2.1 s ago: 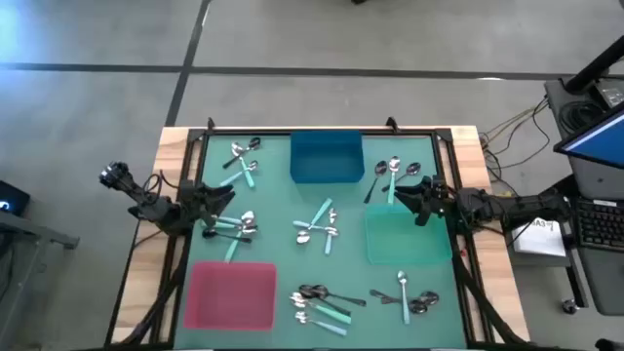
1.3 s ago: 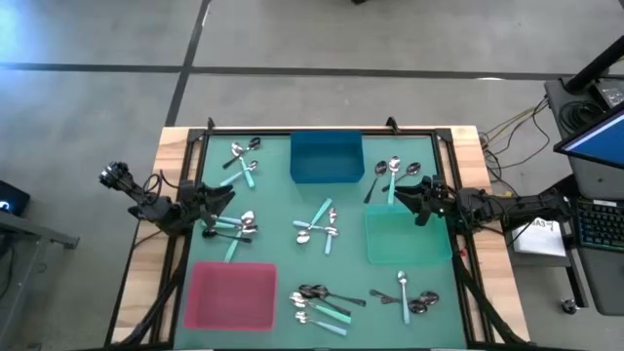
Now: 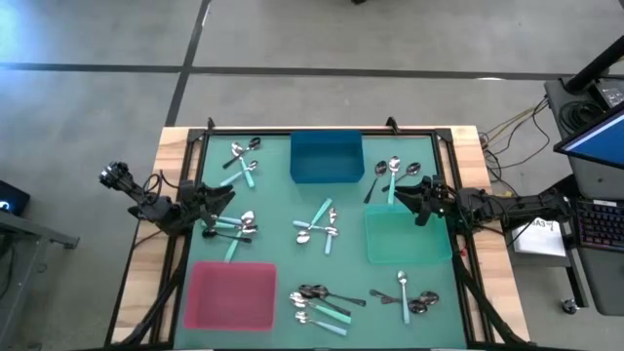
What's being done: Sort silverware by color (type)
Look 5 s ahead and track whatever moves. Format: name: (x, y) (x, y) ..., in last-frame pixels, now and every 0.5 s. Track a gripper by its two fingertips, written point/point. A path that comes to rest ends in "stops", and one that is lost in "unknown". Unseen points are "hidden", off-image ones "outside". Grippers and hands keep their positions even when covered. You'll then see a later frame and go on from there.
robot's right gripper: (390, 197)/(392, 192) (390, 197)/(392, 192) (390, 196)/(392, 192) (391, 194)/(392, 190) (391, 192)/(393, 188) (405, 183)/(411, 181) (402, 187)/(409, 186) (389, 185)/(398, 183) (389, 190)/(400, 189) (389, 187)/(399, 187) (384, 187)/(394, 185)

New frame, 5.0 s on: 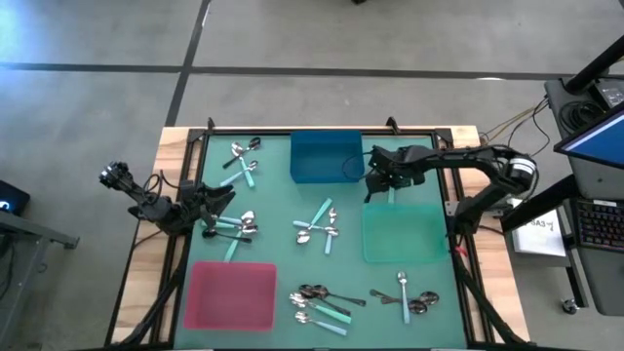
green-handled spoon: (393, 179) (393, 180) (392, 180) (390, 181) (386, 200) (399, 233) (398, 221) stops
blue-handled spoon: (405, 295) (405, 295) (405, 295) (405, 295) (405, 295) (405, 295) (405, 295) (405, 296) (405, 296) (402, 292) (397, 284)
robot's right gripper: (384, 187)/(394, 185) (387, 185)/(396, 183) (390, 186)/(393, 185) (390, 176)/(391, 175) (384, 209)/(385, 208) (401, 241)/(403, 239) (405, 259)/(412, 252) (408, 291)/(415, 285) (406, 294)/(412, 290) (402, 289)/(408, 286) (407, 290)/(407, 290)

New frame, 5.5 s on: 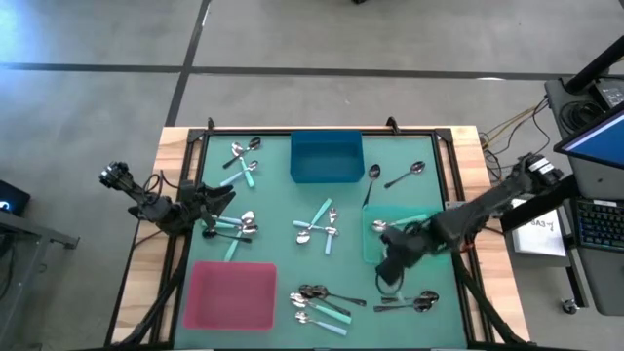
blue-handled spoon: (393, 276) hidden hidden hidden (329, 166) stops
robot's right gripper: (384, 266)/(384, 266) (339, 157)/(339, 157) (333, 148)/(333, 148) (341, 154)/(346, 148) (363, 223)/(366, 215) (385, 282)/(387, 273) (401, 301)/(403, 292) (410, 301)/(410, 293) stops

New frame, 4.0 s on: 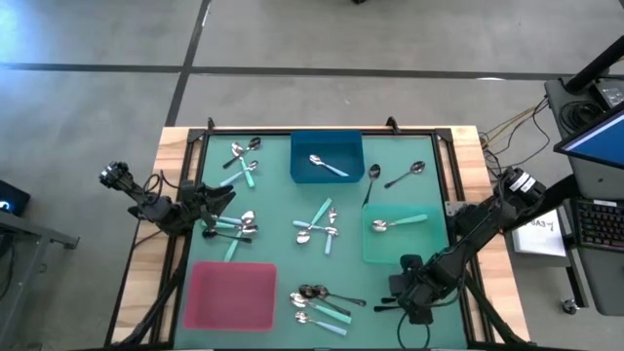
black spoon: (413, 298) (413, 297) (412, 295) (411, 294) (409, 293) (397, 286) (384, 279) (369, 270) (350, 249) (336, 232) (327, 225)
robot's left gripper: (233, 187)/(235, 193) (233, 187)/(235, 193) (233, 187)/(235, 193) (233, 187)/(235, 193) (233, 187)/(235, 193) (232, 186)/(235, 193) (234, 189)/(235, 195) (230, 193)/(225, 203) (263, 210)/(262, 222) (292, 219)/(297, 232) (309, 219)/(316, 232)
robot's right gripper: (406, 300)/(405, 292) (408, 302)/(406, 293) (407, 299)/(406, 291) (405, 293)/(405, 292) (399, 292)/(399, 292) (390, 288)/(390, 287) (379, 283)/(379, 283) (359, 269)/(359, 269) (345, 245)/(345, 245) (327, 220)/(327, 220) (316, 218)/(316, 218)

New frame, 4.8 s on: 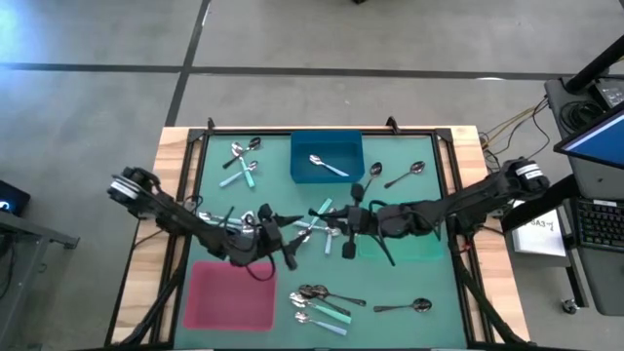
black spoon: (328, 224) (325, 225) (323, 226) (320, 226) (312, 232) (288, 269) hidden (248, 302) (247, 301) hidden hidden
robot's left gripper: (304, 217)/(311, 230) (310, 214)/(319, 227) (316, 216)/(321, 226) (322, 222)/(322, 222) (321, 233)/(321, 233) (302, 275)/(302, 275) (255, 294)/(255, 294) (240, 299)/(241, 301) (265, 296)/(266, 302) (284, 288)/(284, 295) (285, 286)/(285, 292)
robot's right gripper: (320, 216)/(320, 216) (314, 220)/(314, 220) (312, 223)/(312, 223) (312, 226)/(312, 225) (329, 231)/(330, 221) (363, 266)/(363, 259) (376, 290)/(377, 285) (390, 302)/(392, 296) (404, 310)/(404, 304) (405, 316)/(404, 310) (398, 308)/(396, 302)

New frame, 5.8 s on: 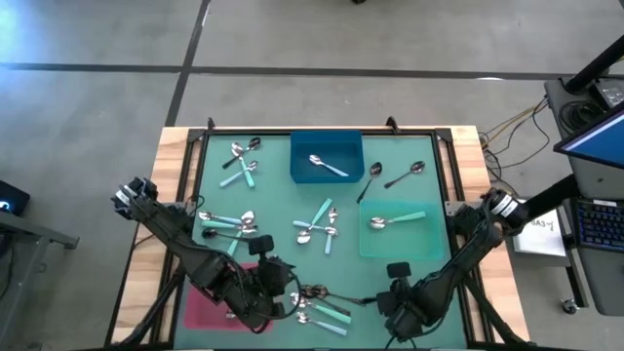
black spoon: (394, 299) (367, 250) (363, 212) (358, 174) (358, 157) (352, 155) (325, 167) (314, 175) (313, 178) stops
robot's left gripper: (295, 266)/(297, 272) (316, 255)/(319, 261) (301, 223)/(305, 228) (275, 203)/(279, 207) (255, 187)/(259, 190) (264, 186)/(267, 190) (284, 187)/(286, 191) (298, 174)/(303, 180) (296, 167)/(302, 174) (300, 169)/(301, 170) (301, 170)/(301, 170)
robot's right gripper: (394, 298)/(394, 297) (359, 245)/(359, 245) (354, 192)/(355, 192) (361, 165)/(361, 164) (361, 160)/(361, 160) (356, 158)/(356, 157) (323, 167)/(323, 167) (312, 175)/(312, 175) (307, 179)/(307, 179) (307, 178)/(307, 177) (310, 183)/(311, 176)

